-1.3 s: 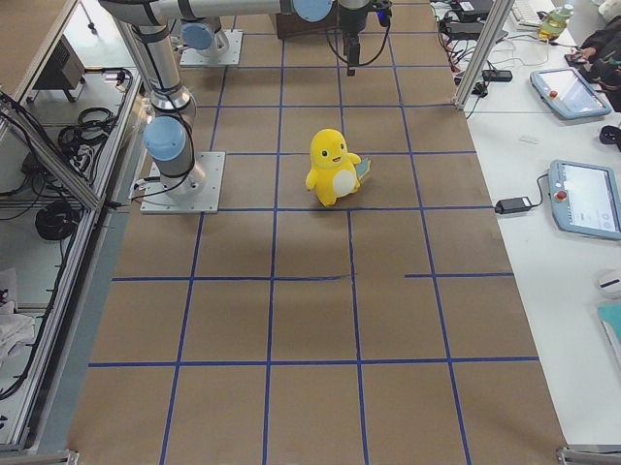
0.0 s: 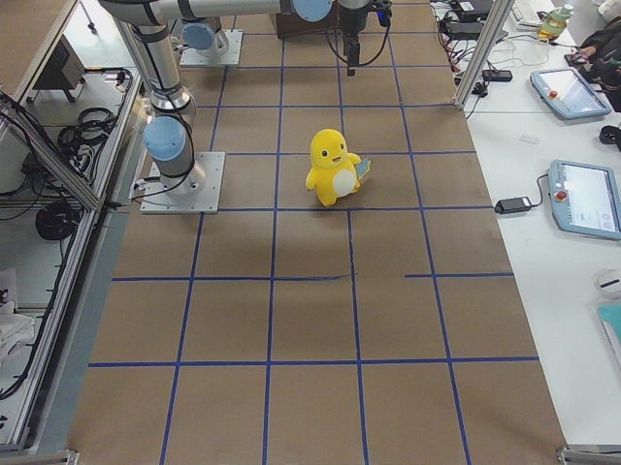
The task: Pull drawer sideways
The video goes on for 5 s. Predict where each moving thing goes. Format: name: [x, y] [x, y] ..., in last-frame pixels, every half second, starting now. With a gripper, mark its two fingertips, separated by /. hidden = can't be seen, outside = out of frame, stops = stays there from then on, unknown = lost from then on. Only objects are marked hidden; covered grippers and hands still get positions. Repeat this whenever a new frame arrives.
robot's left gripper: outside outside outside outside/[327, 14] [325, 2]/[325, 18] outside/[325, 14] outside/[324, 13] outside/[321, 16] stops

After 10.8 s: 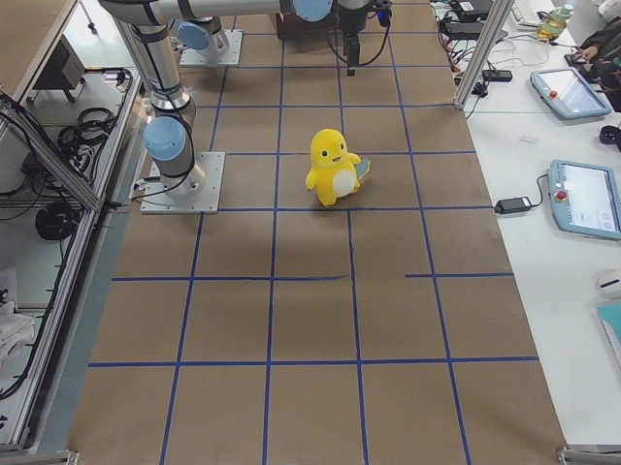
robot's left gripper: [327, 8]/[328, 10] [329, 9]/[329, 9] [328, 5]/[329, 14] [327, 2]/[328, 23] [326, 6]/[327, 21] [324, 8]/[324, 22] [323, 9]/[324, 20] [323, 9]/[323, 17] stops

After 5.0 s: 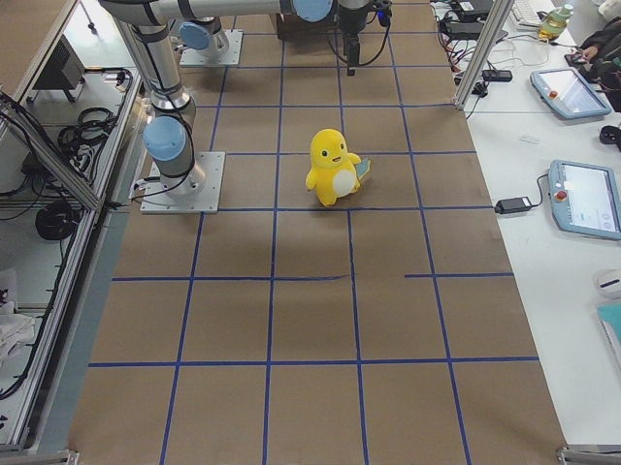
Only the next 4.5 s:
robot's left gripper: [324, 11]/[324, 15] [325, 12]/[325, 16] [325, 13]/[326, 17] [326, 14]/[327, 18] [327, 16]/[327, 20] [327, 16]/[327, 21] [331, 7]/[332, 22] outside/[339, 11] outside outside

